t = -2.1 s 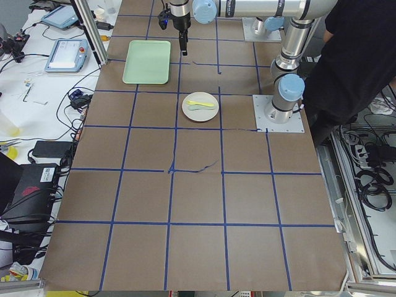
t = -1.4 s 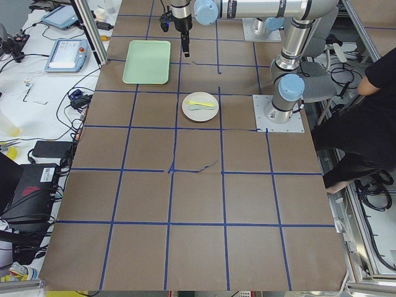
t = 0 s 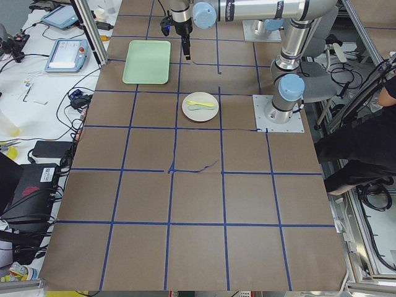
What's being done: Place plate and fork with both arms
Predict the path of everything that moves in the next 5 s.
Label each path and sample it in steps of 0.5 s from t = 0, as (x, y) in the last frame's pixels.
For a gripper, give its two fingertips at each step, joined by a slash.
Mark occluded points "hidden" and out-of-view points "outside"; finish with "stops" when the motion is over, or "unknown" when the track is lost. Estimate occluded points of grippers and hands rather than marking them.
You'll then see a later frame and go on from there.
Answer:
white round plate: (200, 106) (200, 106) (200, 106) (200, 106) (200, 106) (200, 106) (190, 96) (177, 81) (159, 65) (152, 60) (151, 59)
robot's left gripper: (188, 60)/(188, 48) (188, 65)/(188, 53) (186, 94)/(187, 80) (195, 120)/(197, 107) (200, 125)/(202, 114) (199, 122)/(200, 120) (192, 118)/(192, 117) (178, 98)/(178, 97) (158, 80)/(158, 79) (150, 70)/(150, 69) (150, 70)/(150, 69)

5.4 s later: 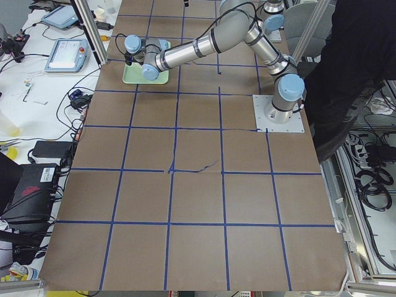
yellow plastic fork: hidden hidden hidden hidden (150, 55) (150, 55) (150, 55) (150, 55) (150, 55) (148, 50) (145, 43)
robot's left gripper: (150, 71)/(150, 66) (148, 72)/(149, 59) (161, 84)/(164, 71) (172, 90)/(174, 76) (175, 92)/(176, 78) (176, 94)/(177, 80) stops
robot's right gripper: (186, 7)/outside (172, 11)/(171, 2) (158, 28)/(158, 20) (151, 42)/(151, 37) (148, 49)/(149, 45) (150, 54)/(150, 50) (151, 57)/(151, 52) (151, 58)/(152, 54) (152, 58)/(152, 54) (152, 57)/(152, 55) (148, 48)/(148, 47)

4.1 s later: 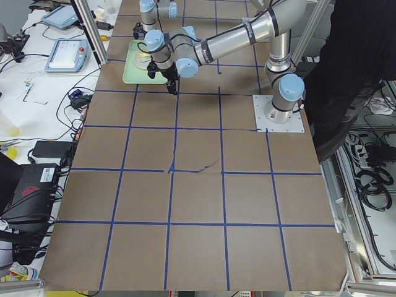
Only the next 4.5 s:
yellow plastic fork: (150, 55) (147, 48) (144, 42) (145, 38) (148, 41) stops
robot's left gripper: (176, 95)/(177, 81) (176, 95)/(177, 81) (176, 95)/(177, 81) (176, 95)/(177, 81) (176, 95)/(177, 81) (175, 92)/(176, 78) (175, 80)/(175, 68) (185, 64)/(185, 53) (186, 61)/(186, 50) (190, 52)/(189, 40)
robot's right gripper: (152, 58)/(152, 55) (151, 55)/(151, 54) (147, 45)/(147, 44) (147, 41)/(147, 41) (150, 44)/(150, 42) (153, 32)/(154, 25) (171, 14)/(171, 6) (186, 2)/outside stops

